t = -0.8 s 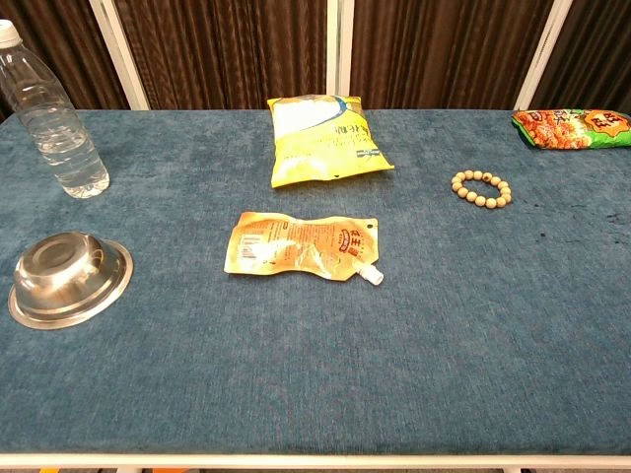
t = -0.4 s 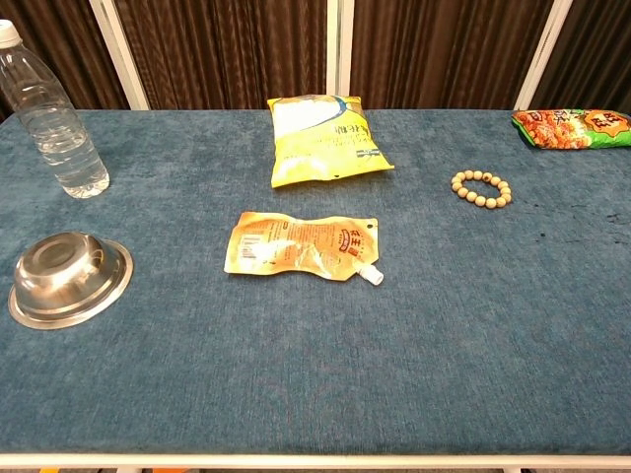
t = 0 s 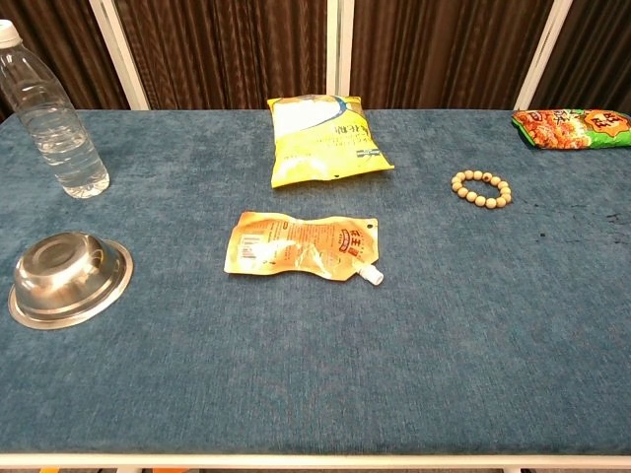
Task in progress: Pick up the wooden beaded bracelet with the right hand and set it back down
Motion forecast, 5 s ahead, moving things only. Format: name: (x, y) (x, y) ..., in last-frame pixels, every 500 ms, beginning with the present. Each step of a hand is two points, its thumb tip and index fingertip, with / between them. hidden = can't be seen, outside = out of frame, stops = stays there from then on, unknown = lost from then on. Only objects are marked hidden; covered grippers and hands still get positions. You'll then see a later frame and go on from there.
wooden beaded bracelet: (481, 189) (481, 189) (481, 189) (481, 189) (480, 184) (481, 167) (493, 120) (479, 172) (469, 158) (444, 130) (432, 111)
right robot hand: outside (524, 172)/(507, 156) (514, 193)/(497, 177) (498, 208)/(485, 191) (493, 194)/(485, 188) (497, 163)/(492, 167) (523, 106)/(507, 102) (503, 159)/(491, 153) (497, 130)/(483, 135) (488, 41)/(462, 107) (462, 33)/(480, 90)

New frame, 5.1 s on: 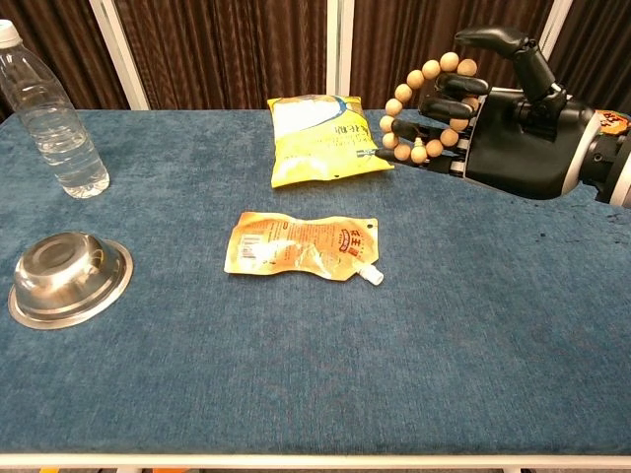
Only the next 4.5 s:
wooden beaded bracelet: (430, 107) (452, 110) (459, 111) (461, 108) (459, 107) (464, 100) (491, 91) (516, 108) (508, 156) (498, 200)
right robot hand: (456, 36)/(485, 88) (468, 58)/(497, 96) (470, 71)/(484, 104) (470, 76)/(457, 108) (470, 86)/(436, 101) (479, 95)/(431, 90) (501, 79)/(435, 68) (519, 75)/(462, 86) (512, 149)/(492, 139) (534, 199)/(527, 155)

